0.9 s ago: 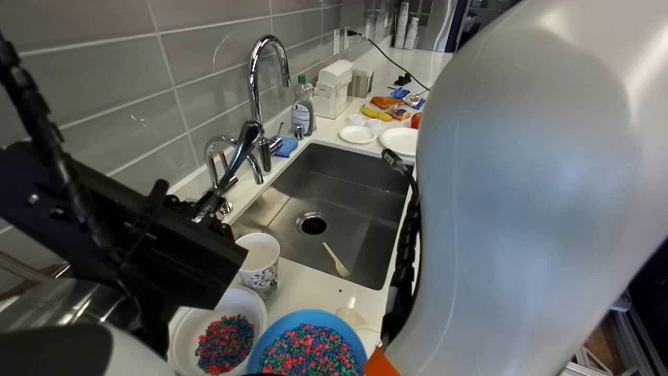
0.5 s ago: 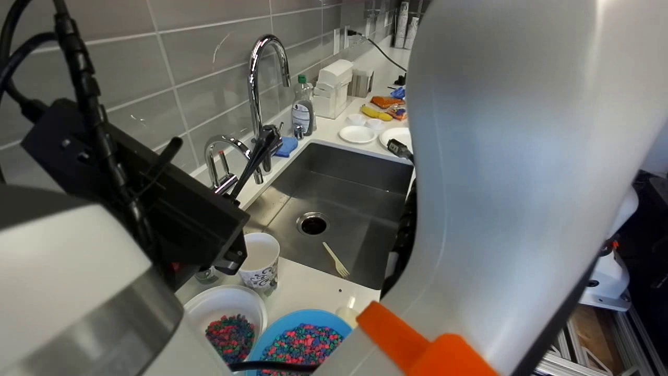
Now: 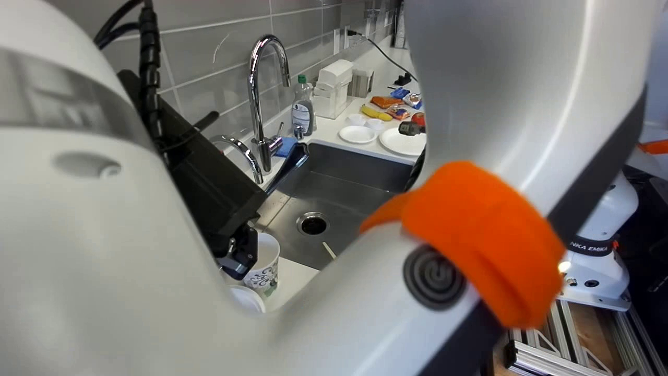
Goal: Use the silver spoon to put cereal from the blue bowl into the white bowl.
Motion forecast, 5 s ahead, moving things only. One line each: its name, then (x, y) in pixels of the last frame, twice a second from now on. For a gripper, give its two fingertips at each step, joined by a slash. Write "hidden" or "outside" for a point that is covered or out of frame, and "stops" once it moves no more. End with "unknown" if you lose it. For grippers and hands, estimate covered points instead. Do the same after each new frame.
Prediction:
silver spoon: (248, 214) hidden hidden (279, 269) (301, 281) (305, 306) (300, 322) (296, 335) stops
gripper: (246, 209)/(251, 214) (247, 238)/(251, 245) (259, 247)/(261, 254) (298, 253)/(301, 259) (309, 267)/(313, 272) (315, 293)/(319, 297) (311, 313)/(316, 317) (295, 329)/(300, 332) (288, 342)/(294, 345) (288, 344)/(294, 346) (282, 345)/(303, 353)

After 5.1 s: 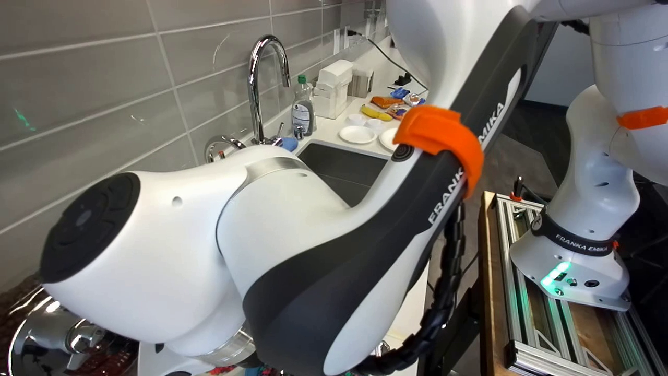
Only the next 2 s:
gripper: (281, 345)/(305, 354) (264, 340)/(314, 359) (254, 317)/(303, 350) (266, 262)/(301, 312) (311, 201)/(327, 248)

